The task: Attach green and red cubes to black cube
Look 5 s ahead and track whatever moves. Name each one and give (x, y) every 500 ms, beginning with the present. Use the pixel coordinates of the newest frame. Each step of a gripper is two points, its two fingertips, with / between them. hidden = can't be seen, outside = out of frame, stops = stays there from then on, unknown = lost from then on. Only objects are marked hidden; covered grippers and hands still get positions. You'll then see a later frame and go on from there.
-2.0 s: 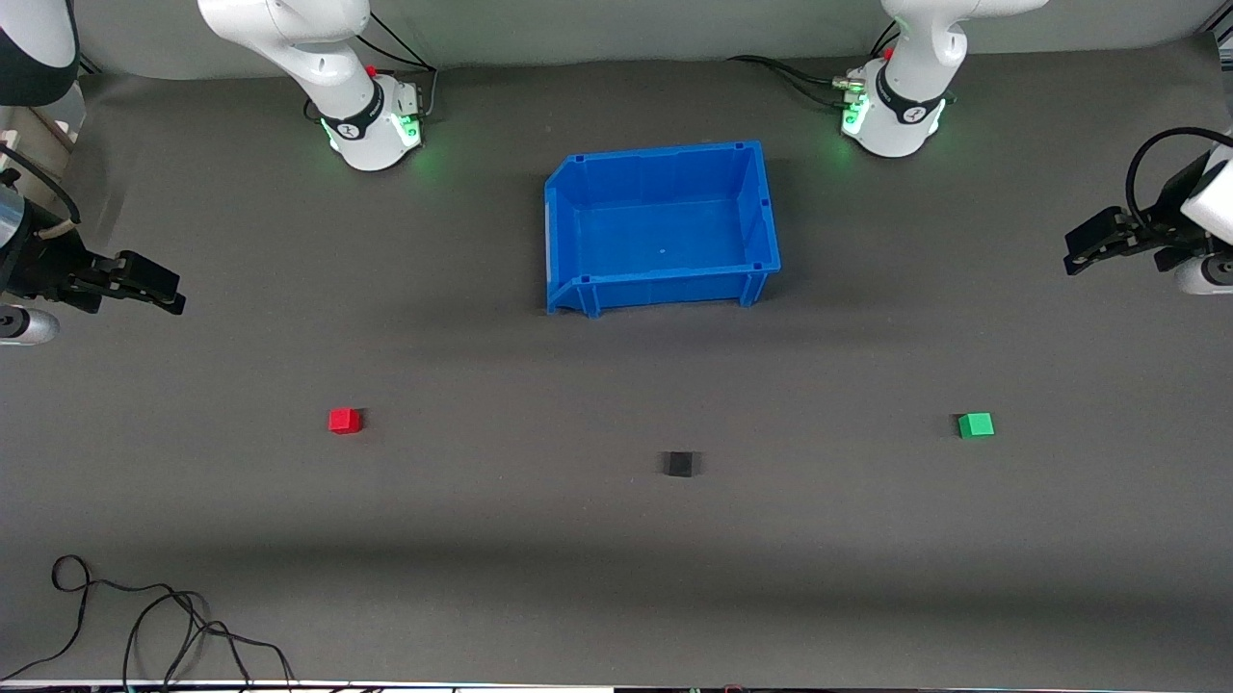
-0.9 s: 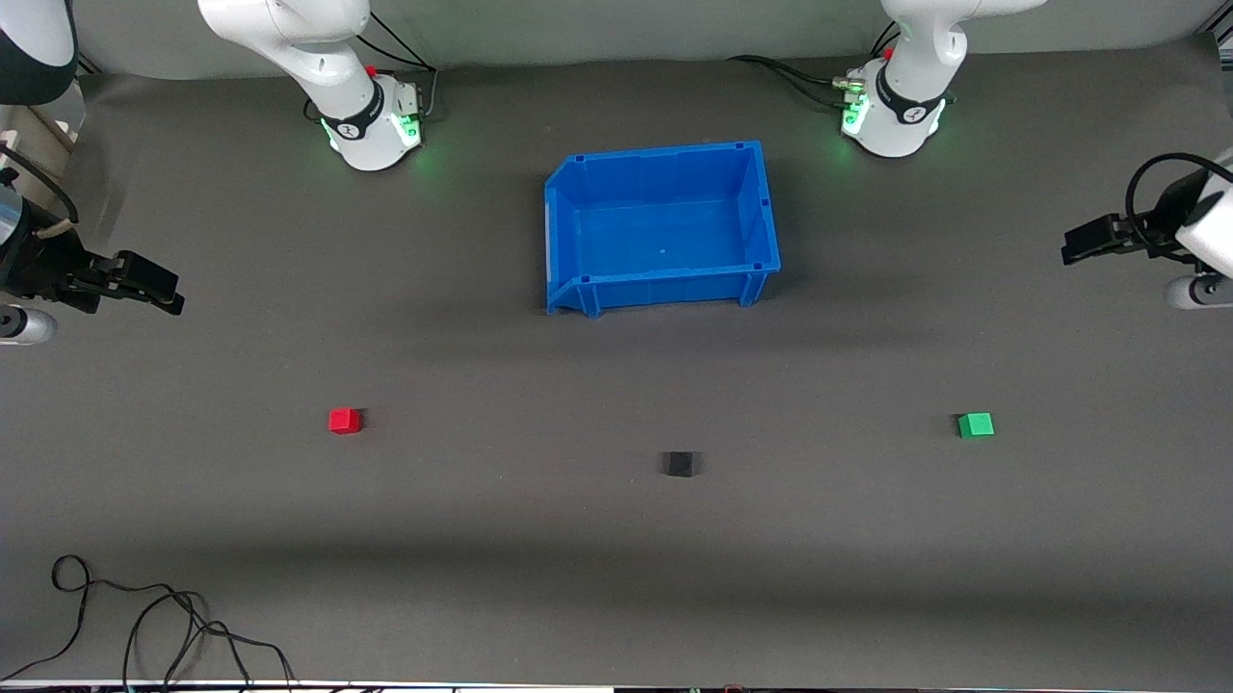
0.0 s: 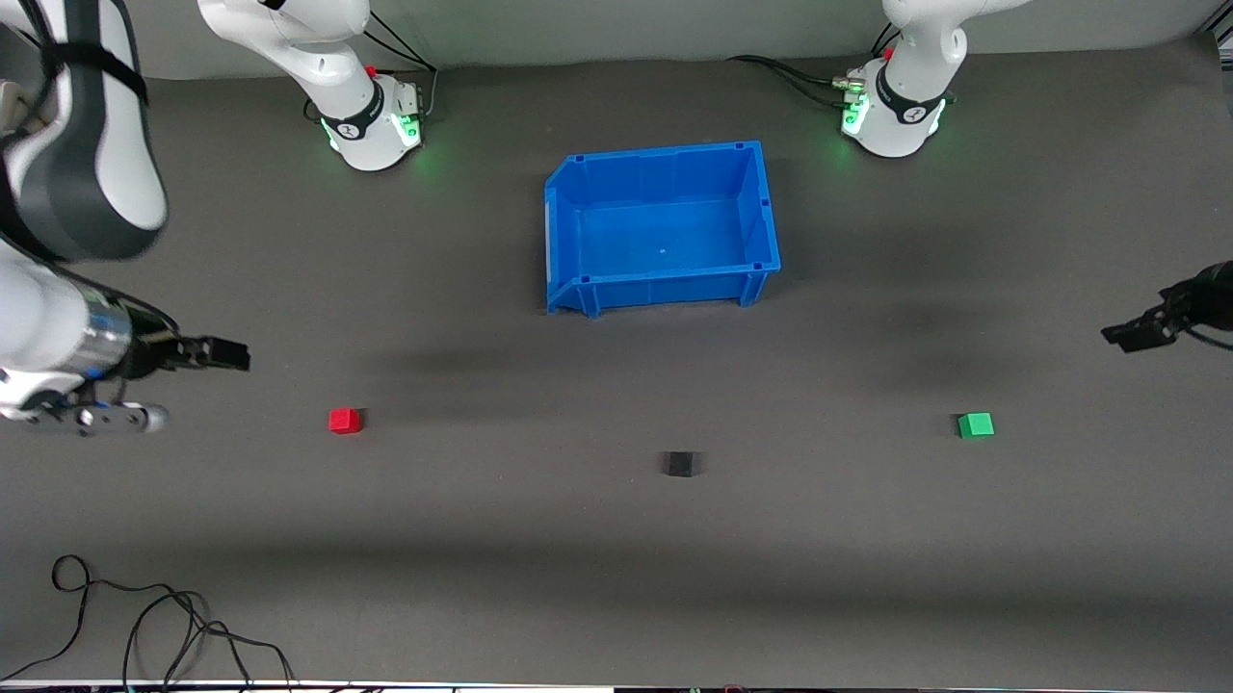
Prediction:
red cube: (345, 420) (345, 420) (345, 420) (345, 420) (345, 420) (345, 420) (345, 420) (345, 420) (389, 427) (446, 436) (516, 443)
green cube: (977, 425) (977, 425) (977, 425) (977, 425) (977, 428) (977, 429) (977, 429) (977, 429) (979, 433) (968, 446) (896, 494)
robot's left gripper: (1108, 337)/(1160, 300) (1081, 397)/(1103, 345) (1014, 444)/(1006, 391) (995, 455)/(983, 408) (990, 460)/(979, 419) (988, 459)/(977, 418) (1001, 449)/(994, 417) (998, 454)/(990, 413) (990, 443)/(986, 422) (990, 454)/(986, 432) (899, 496)/(894, 473)
robot's right gripper: (181, 365)/(247, 365) (242, 406)/(300, 406) (289, 426)/(341, 426) (309, 433)/(358, 433) (320, 433)/(367, 432) (324, 431)/(370, 430) (338, 433)/(359, 433) (338, 433)/(358, 434) (368, 438)/(384, 447) (428, 439)/(440, 455) (507, 444)/(514, 464)

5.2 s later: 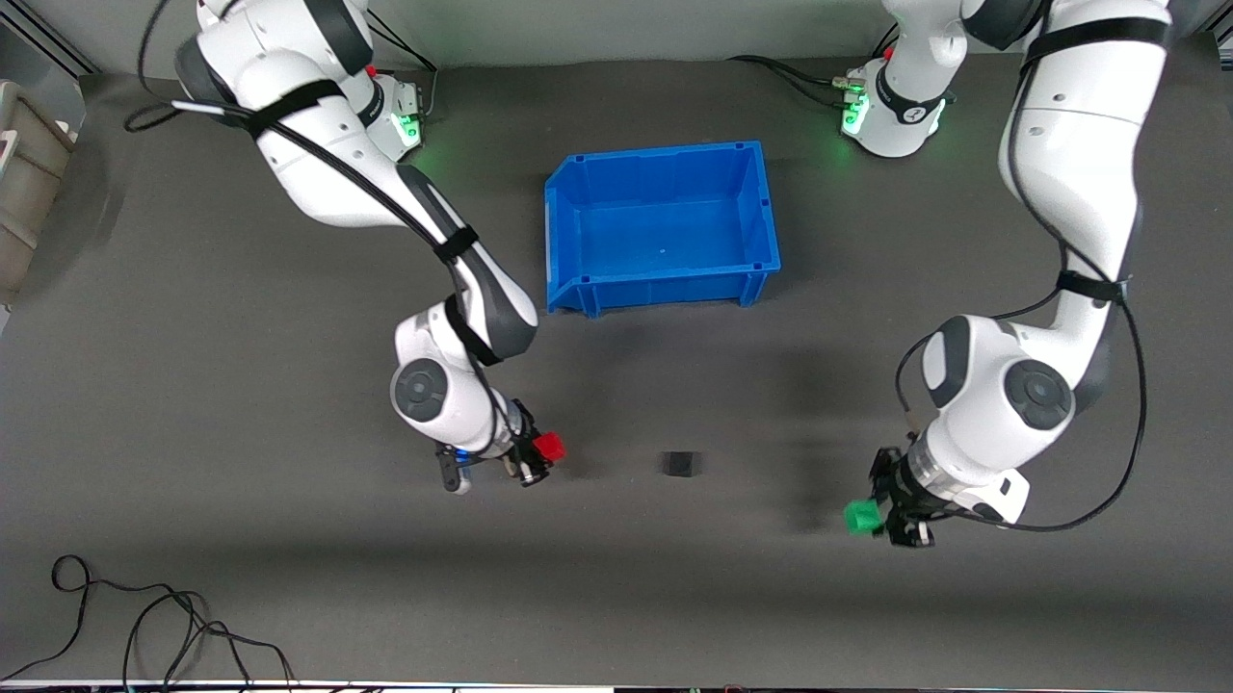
red cube: (547, 447) (597, 442) (618, 435) stops
green cube: (863, 516) (814, 503) (742, 484) (725, 476) (710, 468) (691, 460) (670, 449) (665, 443) (664, 440) stops
black cube: (678, 464) (678, 464) (678, 464) (678, 464) (678, 464) (669, 458) (649, 446) (644, 441) stops
robot's left gripper: (879, 535)/(870, 511) (831, 520)/(826, 496) (754, 498)/(754, 476) (722, 491)/(722, 470) (714, 488)/(714, 467) (705, 477)/(705, 455) (678, 461)/(680, 441) (678, 458)/(679, 437) (675, 457)/(677, 435) (674, 475)/(676, 424) (759, 500)/(770, 443)
robot's right gripper: (542, 444)/(548, 465) (589, 438)/(593, 459) (609, 431)/(611, 452) (612, 428)/(614, 449) (612, 428)/(614, 449) (612, 428)/(614, 449) (612, 428)/(614, 449) (612, 428)/(614, 449) (611, 430)/(612, 451) (610, 430)/(612, 451) (603, 430)/(604, 476)

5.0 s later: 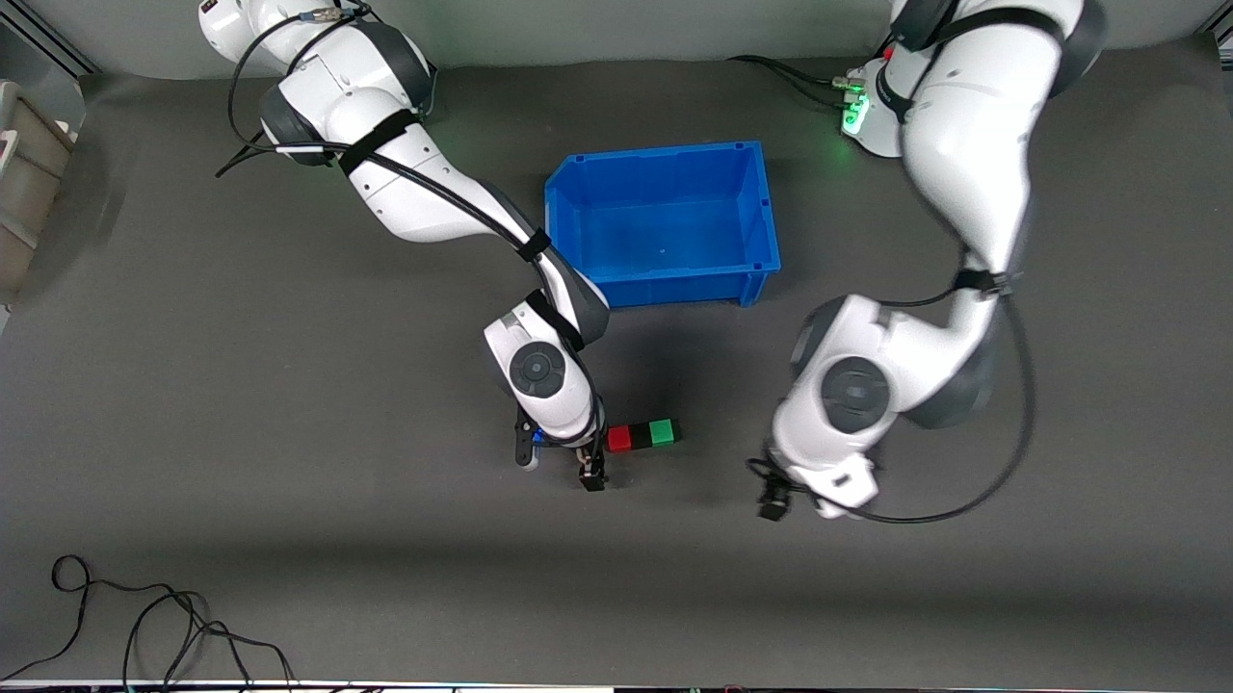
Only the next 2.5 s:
robot's left gripper: (764, 500)/(777, 443) (923, 439)/(971, 394) (1049, 368)/(1122, 357) (1085, 309)/(1166, 300) (1082, 325)/(1164, 317) (1086, 329)/(1167, 322)
robot's right gripper: (602, 430)/(603, 477) (555, 412)/(571, 465) (361, 330)/(420, 367) (169, 315)/(243, 319) (170, 333)/(242, 332) (155, 323)/(229, 319)

